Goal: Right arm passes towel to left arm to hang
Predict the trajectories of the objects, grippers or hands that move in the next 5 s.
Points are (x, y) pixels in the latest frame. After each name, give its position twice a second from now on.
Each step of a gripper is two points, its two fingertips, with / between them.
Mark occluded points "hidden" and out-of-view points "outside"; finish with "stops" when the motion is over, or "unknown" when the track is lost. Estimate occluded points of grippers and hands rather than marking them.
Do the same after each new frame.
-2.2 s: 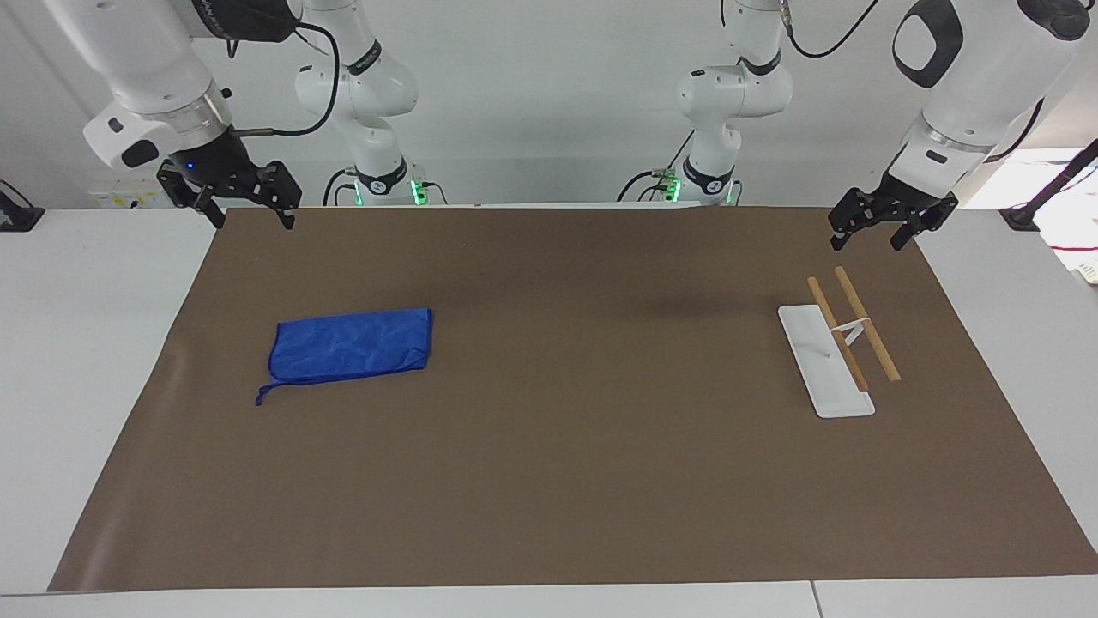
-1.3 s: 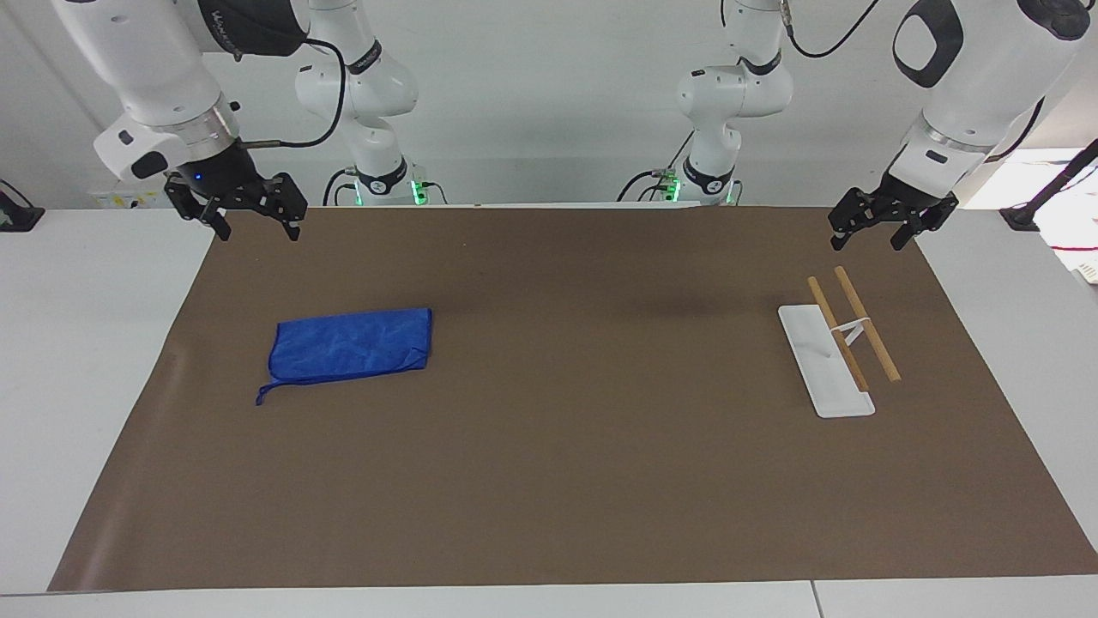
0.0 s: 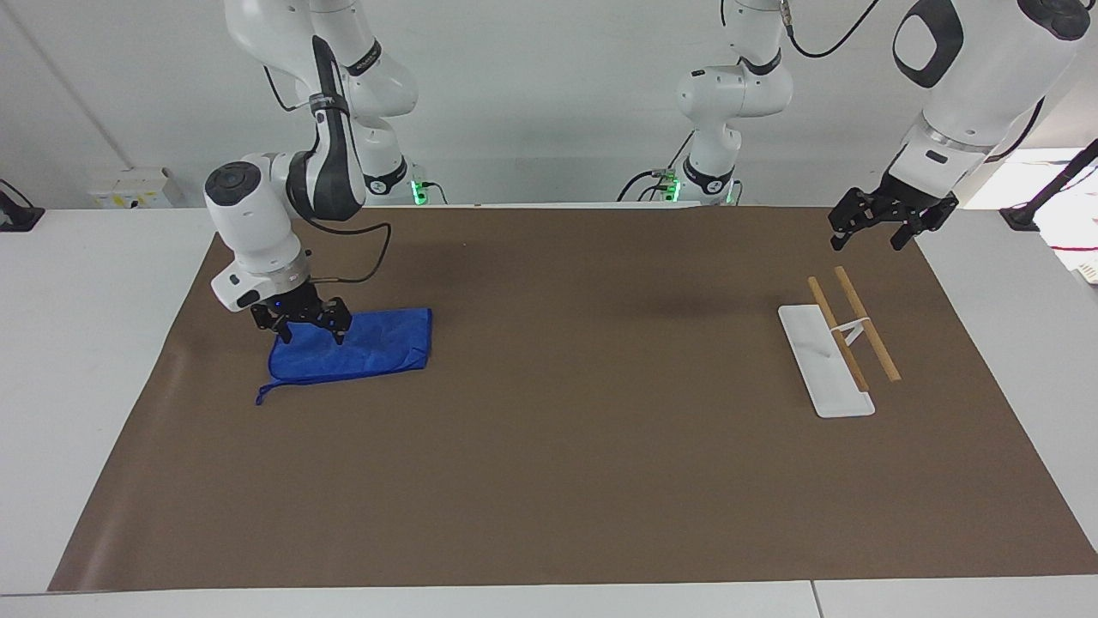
blue towel: (350, 345) (350, 345) (350, 345) (353, 346) (360, 352) (419, 338) (496, 318) (585, 302) (671, 283) (682, 274) (695, 263)
robot's left gripper: (839, 246)/(894, 245) (839, 246)/(894, 245) (839, 246)/(894, 245) (839, 246)/(894, 245) (839, 246)/(894, 245) (839, 246)/(894, 245) (839, 246)/(894, 245) (836, 246)/(891, 246) (795, 253)/(842, 248) (738, 282)/(762, 258) (725, 291)/(729, 256)
robot's right gripper: (290, 341)/(339, 342) (292, 348)/(340, 347) (307, 355)/(353, 353) (324, 356)/(342, 354) (327, 351)/(329, 351) (370, 322)/(372, 322) (486, 304)/(487, 304) (605, 297)/(605, 298) (668, 264)/(669, 264) (685, 254)/(686, 255) (697, 244)/(698, 245)

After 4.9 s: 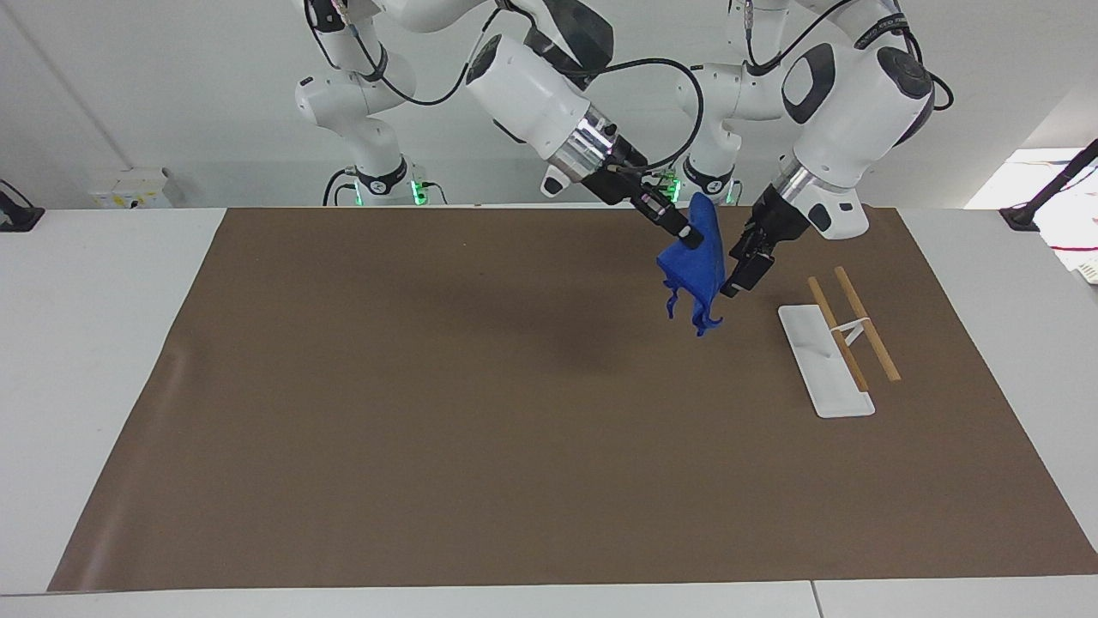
blue towel: (695, 263) (695, 263) (695, 264) (697, 266) (702, 269) (716, 296) (751, 328) (812, 339) (859, 340) stops
robot's left gripper: (728, 292)/(735, 258) (731, 291)/(725, 255) (731, 300)/(717, 266) (722, 296)/(718, 289) (733, 294)/(733, 293) (760, 291)/(760, 291) (814, 300)/(814, 300) (866, 308)/(866, 307) (931, 305)/(931, 305) (963, 297)/(963, 296) (935, 301)/(935, 301)
robot's right gripper: (698, 244)/(698, 244) (699, 243)/(700, 243) (699, 243)/(700, 243) (700, 243)/(701, 244) (700, 245)/(701, 246) (690, 253)/(695, 256) (557, 323)/(600, 327) (398, 355)/(451, 357) (357, 326)/(414, 331) (302, 282)/(363, 287) (226, 230)/(290, 237)

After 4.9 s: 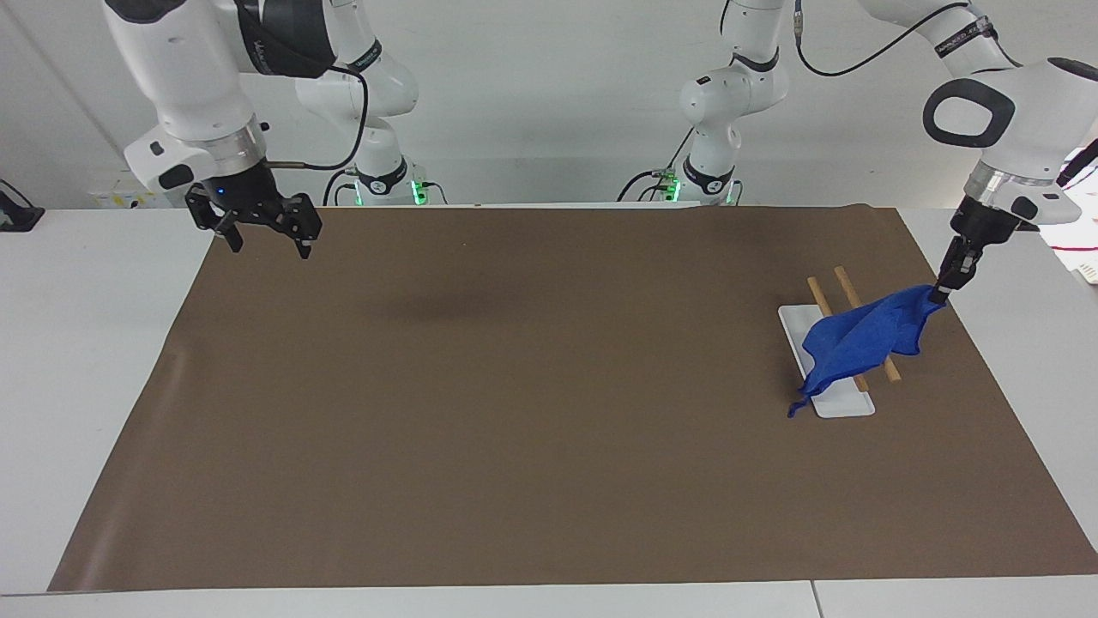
blue towel: (866, 336) (866, 338) (852, 346) stops
robot's left gripper: (938, 301)/(938, 300) (946, 312)/(946, 312) (951, 322)/(950, 313) (974, 308)/(973, 283) (887, 313)/(915, 294) (820, 273)/(870, 265) (817, 248)/(869, 244) (819, 249)/(873, 245) (835, 246)/(888, 240) stops
robot's right gripper: (241, 248)/(304, 255) (211, 219)/(274, 228) (220, 213)/(282, 220) stops

